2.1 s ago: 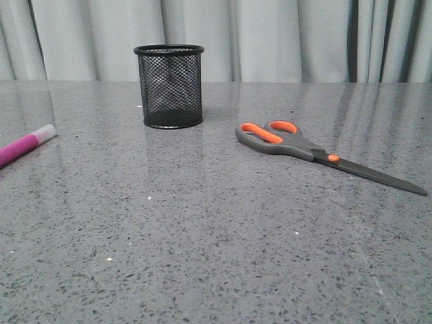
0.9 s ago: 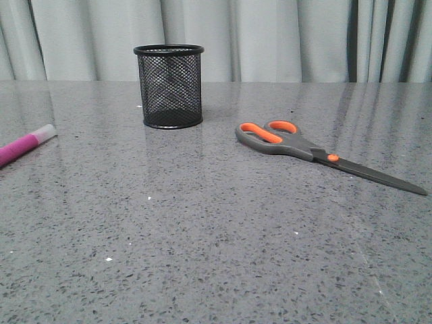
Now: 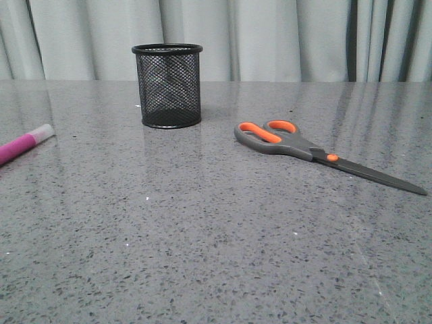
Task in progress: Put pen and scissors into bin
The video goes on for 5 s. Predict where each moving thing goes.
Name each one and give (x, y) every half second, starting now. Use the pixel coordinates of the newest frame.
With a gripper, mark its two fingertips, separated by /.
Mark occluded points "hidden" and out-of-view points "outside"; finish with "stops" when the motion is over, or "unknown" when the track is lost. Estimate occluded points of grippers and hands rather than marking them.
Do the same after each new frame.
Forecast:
pink pen: (24, 146) (24, 146) (24, 146) (24, 146) (24, 146) (24, 146) (24, 146) (24, 146) (38, 147) (38, 129) (52, 50)
robot's left gripper: outside outside outside outside outside/(2, 109) (6, 162)/(34, 157) (6, 153)/(34, 150) (17, 174)/(46, 171) (48, 177)/(55, 177) (44, 167)/(51, 167) (82, 63)/(88, 62)

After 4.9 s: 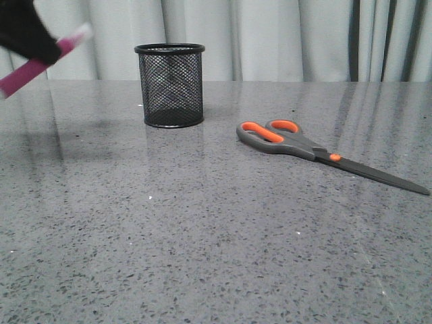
pink pen: (45, 61) (84, 4) (144, 7) (172, 9) (181, 20) (185, 24) (177, 45) (168, 74) (175, 75) stops
robot's left gripper: (65, 85)/(72, 84) outside outside (195, 6)/(200, 7) (201, 33)/(206, 33) (202, 36)/(207, 37) (204, 34)/(212, 35) outside outside outside outside
robot's right gripper: outside outside outside outside outside outside outside outside outside outside (345, 64)/(376, 66)

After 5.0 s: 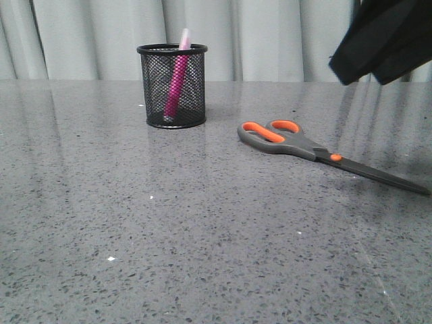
grey and orange scissors: (316, 152) (316, 152) (316, 152) (316, 152) (316, 152) (313, 140) (297, 79) (281, 18) (268, 3) (228, 3) (188, 3)
robot's right gripper: (345, 64)/(376, 66) (300, 94)/(329, 94) (301, 137)/(325, 130) (288, 139)/(312, 129) (295, 154)/(316, 141) (292, 155)/(313, 143) (296, 151)/(306, 145) outside/(265, 0) outside outside outside

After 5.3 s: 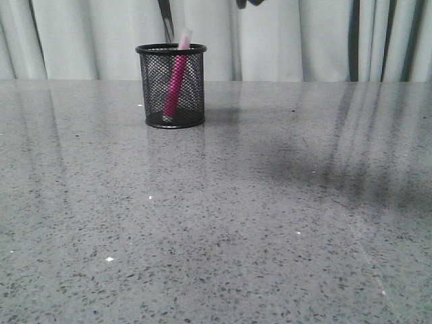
pink pen: (178, 76) (178, 76) (178, 76) (178, 76) (178, 76) (178, 76) (176, 76) (170, 75) stops
grey and orange scissors: (164, 3) (169, 6) (174, 11) (180, 24) (175, 28) (174, 32) (171, 40) (155, 50) (151, 53) stops
robot's right gripper: outside outside outside (166, 7)/(182, 5) (160, 7)/(176, 6) (155, 13)/(176, 11) (154, 13)/(176, 11) (150, 13)/(180, 11) outside outside outside

